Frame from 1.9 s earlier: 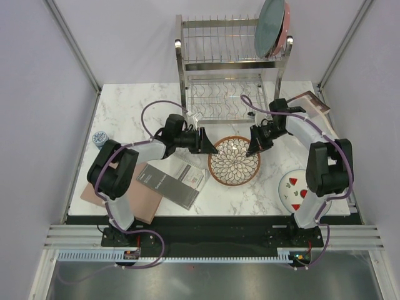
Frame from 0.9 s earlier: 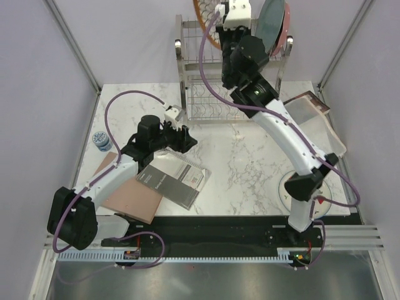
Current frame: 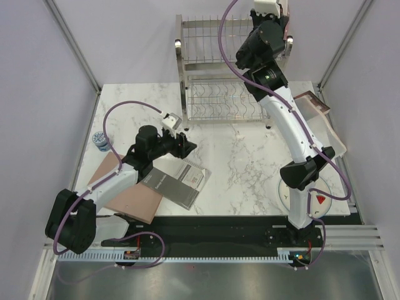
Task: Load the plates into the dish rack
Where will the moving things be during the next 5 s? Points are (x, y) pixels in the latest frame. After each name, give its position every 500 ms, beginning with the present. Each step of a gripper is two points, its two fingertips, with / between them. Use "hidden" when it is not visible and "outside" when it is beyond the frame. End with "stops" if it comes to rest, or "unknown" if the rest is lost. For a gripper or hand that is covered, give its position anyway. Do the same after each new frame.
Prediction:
brown-rimmed flower pattern plate: (270, 19) (267, 21) (263, 25) stops
white watermelon pattern plate: (305, 193) (305, 193) (305, 193) (305, 193) (305, 193) (305, 193) (305, 193) (305, 193) (305, 193) (291, 194) (271, 188)
robot's left gripper: (187, 138)/(196, 145) (188, 143)/(197, 149) (188, 143)/(197, 149) (188, 144)/(197, 150) (188, 143)/(197, 148) (189, 140)/(198, 146) (189, 139)/(198, 145) (192, 143)/(201, 147) (190, 149)/(199, 152) (191, 151)/(200, 154) (192, 157)/(201, 158)
robot's right gripper: (286, 15)/(286, 15) (279, 21)/(279, 21) (269, 29)/(269, 29) (269, 29)/(269, 29) (268, 30)/(269, 30) (264, 27)/(271, 27) (294, 49)/(309, 47) (319, 141)/(343, 133) (320, 187)/(333, 183) (318, 198)/(324, 196) (289, 179)/(289, 179)

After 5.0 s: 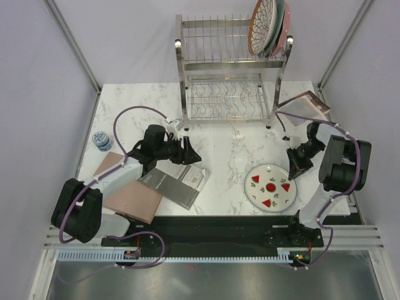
white watermelon pattern plate: (271, 187) (245, 173) (240, 169) (240, 170) (242, 171) (243, 158) (242, 82) (244, 25) hidden hidden hidden
robot's left gripper: (192, 157)/(201, 159) (199, 162)/(207, 163) (209, 166)/(216, 167) (218, 168)/(220, 168) (221, 168)/(221, 168) (214, 160)/(220, 160) (192, 122)/(199, 128) (188, 136)/(195, 141) (187, 144)/(194, 149) stops
robot's right gripper: (289, 179)/(289, 179) (257, 160)/(260, 160) (254, 168)/(262, 168) (256, 169)/(262, 172) (252, 174)/(254, 177) (260, 162)/(260, 162) (251, 84)/(252, 83) (254, 19)/(255, 19) (256, 22)/(258, 22) (258, 33)/(260, 33) (258, 36)/(260, 36)

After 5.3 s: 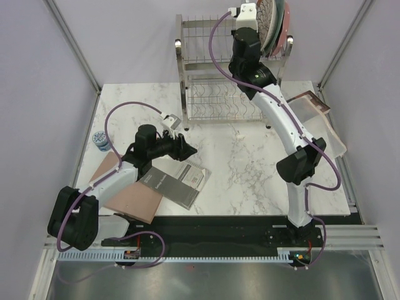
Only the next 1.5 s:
robot's left gripper: (190, 145)/(197, 150) (189, 146)/(196, 151) (189, 138)/(197, 144) (182, 124)/(197, 134)
robot's right gripper: (254, 36)/(256, 36) (248, 33)/(260, 32) (241, 36)/(263, 32) (262, 75)/(291, 69)

